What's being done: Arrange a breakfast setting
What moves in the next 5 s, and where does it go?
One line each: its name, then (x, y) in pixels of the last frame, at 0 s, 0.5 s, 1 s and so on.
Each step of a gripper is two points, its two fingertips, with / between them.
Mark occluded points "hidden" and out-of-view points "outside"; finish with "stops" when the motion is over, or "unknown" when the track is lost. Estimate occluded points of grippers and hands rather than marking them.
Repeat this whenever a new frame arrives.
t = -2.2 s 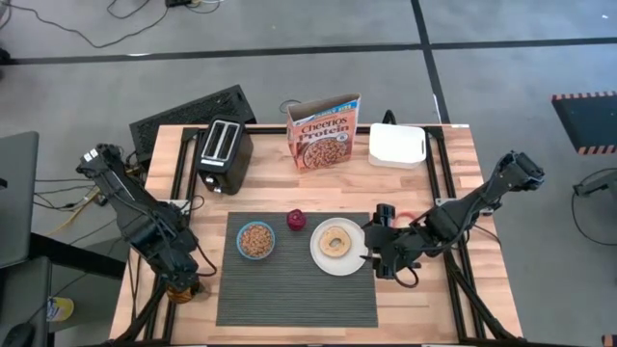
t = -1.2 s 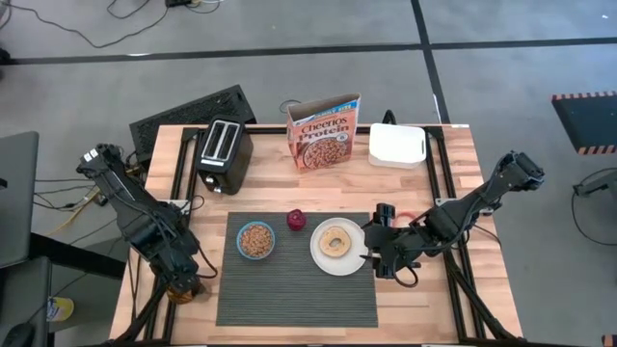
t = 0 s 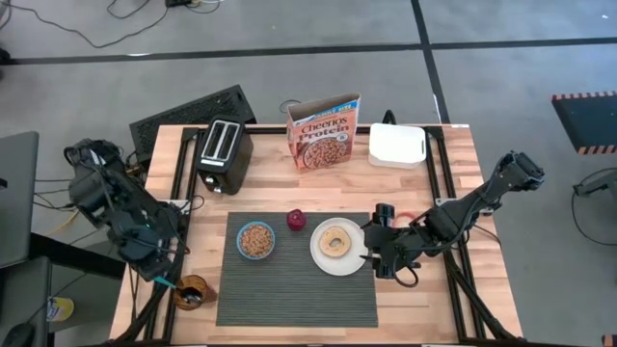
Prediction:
spoon with teal handle: (178, 288) (197, 259) (233, 227) (264, 198) (270, 179) (273, 174) (277, 183) (293, 212) (310, 243) (310, 245) (303, 243)
robot's left gripper: (150, 276)/(150, 276) (165, 255)/(165, 255) (205, 234)/(205, 234) (226, 209)/(226, 209) (235, 190)/(235, 190) (236, 186)/(236, 186) (238, 195)/(238, 196) (246, 208)/(250, 219) (301, 216)/(307, 228) (316, 217)/(321, 226) (319, 219)/(321, 223)
robot's right gripper: (361, 256)/(362, 229) (361, 256)/(362, 229) (354, 257)/(355, 229) (328, 215)/(331, 186) (304, 185)/(307, 159) (296, 164)/(297, 155) (297, 163)/(297, 161) (318, 197)/(318, 195) (317, 222)/(317, 220) stops

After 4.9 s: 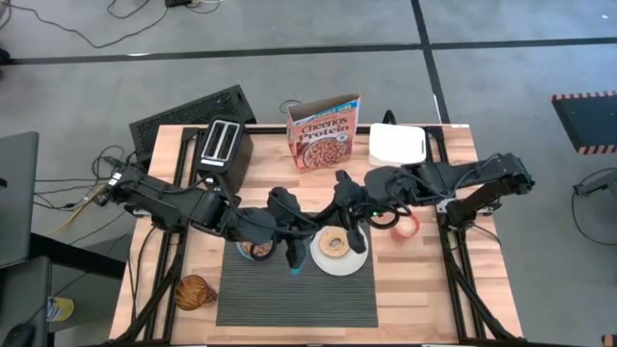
spoon with teal handle: (308, 244) (284, 238) (261, 233) (241, 231) (228, 235) (225, 238) (228, 242) (231, 245) stops
robot's left gripper: (319, 220)/(322, 224) (320, 220)/(320, 220) (283, 221)/(283, 221) (242, 207)/(242, 207) (233, 215)/(233, 215) (230, 220)/(230, 220) (233, 228)/(233, 228) (234, 230)/(234, 230) (233, 231)/(234, 230) (232, 231)/(235, 230) (229, 227)/(232, 227)
robot's right gripper: (315, 222)/(315, 220) (314, 220)/(314, 215) (342, 213)/(342, 201) (350, 215)/(350, 204) (347, 218)/(347, 208) (344, 215)/(345, 205) stops

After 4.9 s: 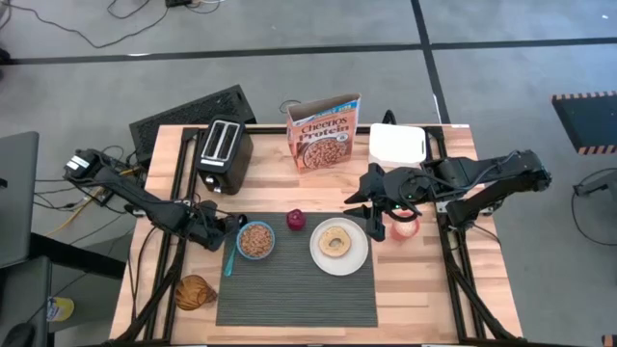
robot's left gripper: (230, 229)/(233, 228) (234, 221)/(237, 221) (245, 215)/(245, 215) (244, 218)/(244, 218) (241, 218)/(241, 218) (240, 217)/(240, 217) (241, 217)/(241, 217) (237, 206)/(237, 206) (239, 166)/(239, 166) (232, 184)/(232, 184) (227, 193)/(227, 193)
robot's right gripper: (345, 212)/(346, 203) (343, 212)/(345, 202) (340, 201)/(343, 193) (340, 196)/(343, 188) (340, 196)/(343, 189) (340, 196)/(343, 189) (340, 197)/(343, 189) (340, 196)/(343, 189) (335, 188)/(338, 181) (348, 184)/(348, 184) (375, 188)/(375, 188)

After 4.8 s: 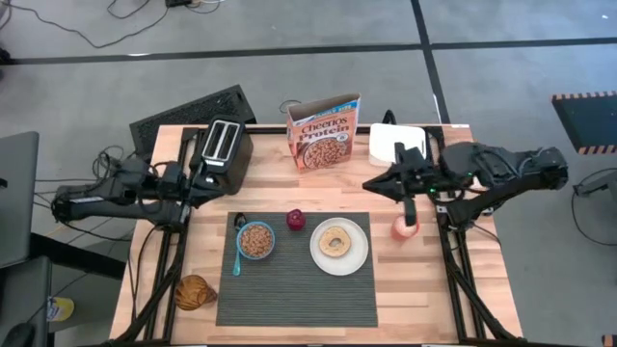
robot's left gripper: (226, 193)/(226, 193) (231, 197)/(231, 197) (235, 194)/(235, 194) (238, 197)/(238, 197) (239, 201)/(239, 201) stops
robot's right gripper: (362, 186)/(362, 185) (390, 184)/(389, 181) (413, 184)/(413, 183) (403, 193)/(403, 191) (391, 200)/(391, 198) (386, 201)/(386, 199) stops

